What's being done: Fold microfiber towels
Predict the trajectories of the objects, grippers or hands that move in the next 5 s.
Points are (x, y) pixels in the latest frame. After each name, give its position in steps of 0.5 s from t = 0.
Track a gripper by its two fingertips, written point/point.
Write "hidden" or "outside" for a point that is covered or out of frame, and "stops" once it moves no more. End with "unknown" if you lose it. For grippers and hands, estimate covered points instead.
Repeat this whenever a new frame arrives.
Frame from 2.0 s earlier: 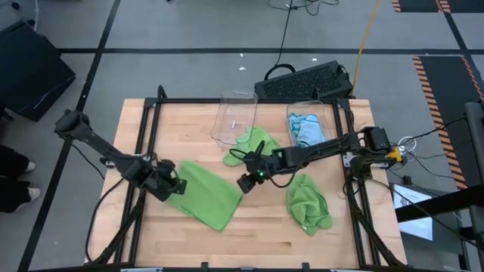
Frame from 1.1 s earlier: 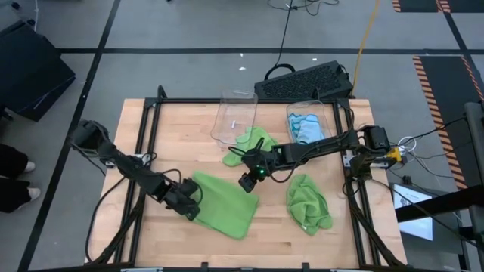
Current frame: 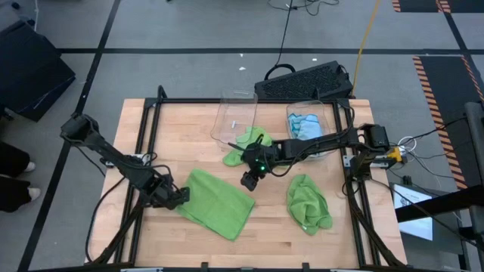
robot's left gripper: (168, 206)/(181, 204) (172, 205)/(175, 205) (176, 209)/(181, 209) (174, 210)/(186, 207) (171, 213)/(182, 211) (175, 210)/(175, 210) (176, 196)/(176, 196) (187, 187)/(187, 187) (186, 186)/(186, 186) (191, 194)/(191, 194) (189, 196)/(189, 196)
robot's right gripper: (241, 183)/(245, 179) (243, 185)/(247, 180) (243, 180)/(246, 175) (244, 180)/(247, 174) (248, 181)/(251, 175) (253, 183)/(256, 177) (220, 174)/(223, 169) (207, 159)/(210, 149) (209, 166)/(206, 154) (204, 171)/(201, 159) (208, 180)/(202, 168)

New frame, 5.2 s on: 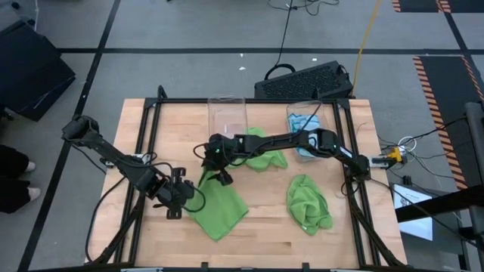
green microfiber towel: (215, 200) (215, 200) (214, 198) (213, 196) (213, 194) stops
robot's left gripper: (189, 196)/(189, 196) (189, 198)/(189, 198) (189, 198)/(189, 198) (178, 183)/(178, 183) (184, 179)/(184, 179) (190, 180)/(190, 180) (180, 175)/(184, 181) (181, 187)/(185, 192) (184, 190)/(192, 191) (186, 170)/(198, 171) (195, 170)/(203, 170)
robot's right gripper: (208, 179)/(202, 167) (207, 176)/(202, 166) (205, 175)/(204, 172) (212, 166)/(212, 165) (220, 164)/(220, 164) (218, 171)/(218, 169) (222, 168)/(225, 160) (223, 193)/(226, 186) (226, 210)/(230, 206) (230, 213)/(233, 208) (232, 211)/(235, 206)

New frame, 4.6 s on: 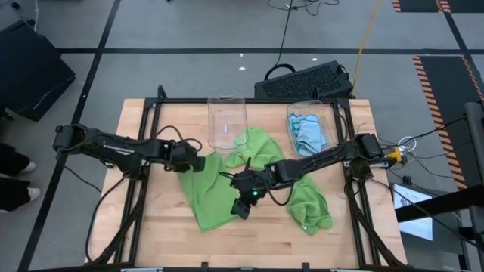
robot's left gripper: (190, 169)/(201, 169) (197, 170)/(205, 170) (198, 172)/(199, 172) (191, 171)/(191, 171) (183, 176)/(183, 176) (178, 175)/(179, 175) (172, 177)/(183, 176) (170, 166)/(182, 167) (177, 165)/(186, 170) (174, 167)/(183, 175) (173, 172)/(178, 180)
robot's right gripper: (231, 213)/(234, 208) (232, 211)/(235, 205) (234, 210)/(237, 205) (235, 207)/(238, 202) (234, 204)/(238, 198) (234, 202)/(237, 196) (238, 202)/(242, 197) (239, 205)/(242, 199) (243, 207)/(246, 203) stops

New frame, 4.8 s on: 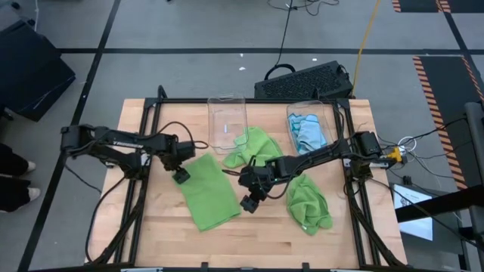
green microfiber towel: (206, 192) (208, 194) (210, 196) (212, 196) (213, 196) (216, 199) (219, 203) (221, 206) stops
robot's left gripper: (173, 171)/(180, 180) (178, 179)/(179, 182) (199, 189)/(199, 190) (184, 181)/(184, 181) (187, 180)/(187, 180) (193, 181)/(193, 181) (198, 180)/(198, 180) (201, 190)/(201, 190) (202, 195)/(202, 195) stops
robot's right gripper: (244, 210)/(248, 205) (245, 210)/(248, 205) (231, 198)/(235, 194) (230, 201)/(234, 197) (217, 212)/(218, 212) (226, 217)/(226, 217) (228, 232)/(228, 232) (226, 199)/(230, 192) (222, 175)/(226, 166) (223, 177)/(225, 165) (223, 180)/(225, 168)

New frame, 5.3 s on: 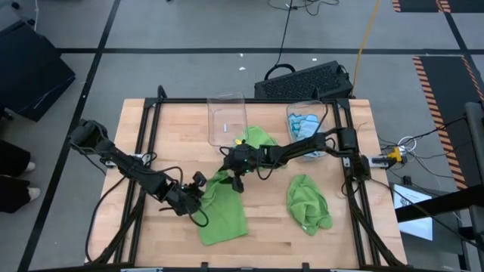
green microfiber towel: (222, 209) (222, 209) (222, 208) (223, 209) (223, 216) stops
robot's left gripper: (205, 195)/(205, 195) (199, 191)/(199, 192) (195, 182)/(195, 183) (201, 193)/(201, 193) (202, 211)/(202, 211) (202, 212)/(202, 212) (207, 220)/(207, 220) (205, 219)/(205, 220) (205, 213)/(205, 214) (204, 213)/(204, 213) (202, 218)/(202, 219)
robot's right gripper: (219, 181)/(219, 171) (220, 176)/(220, 176) (222, 172)/(222, 172) (227, 180)/(227, 180) (234, 205)/(234, 205) (238, 209)/(238, 209) (244, 217)/(244, 217) (243, 218)/(243, 218) (242, 215)/(242, 215) (242, 216)/(242, 216) (244, 220)/(244, 220)

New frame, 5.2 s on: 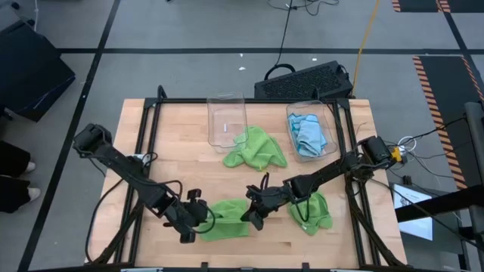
robot's left gripper: (202, 222)/(202, 223) (198, 223)/(198, 224) (202, 221)/(202, 228) (197, 218)/(200, 224) (193, 215)/(198, 217) (198, 211)/(202, 214) (197, 210)/(201, 213) (208, 217)/(211, 222) (215, 214)/(218, 227) (193, 220)/(197, 227) (189, 227)/(193, 236)
robot's right gripper: (245, 221)/(245, 221) (247, 225)/(248, 224) (246, 227)/(247, 222) (244, 219)/(247, 214) (244, 217)/(251, 215) (236, 220)/(243, 219) (231, 207)/(238, 207) (228, 199)/(234, 199) (232, 196)/(237, 196) (248, 226)/(243, 213) (241, 234)/(235, 222)

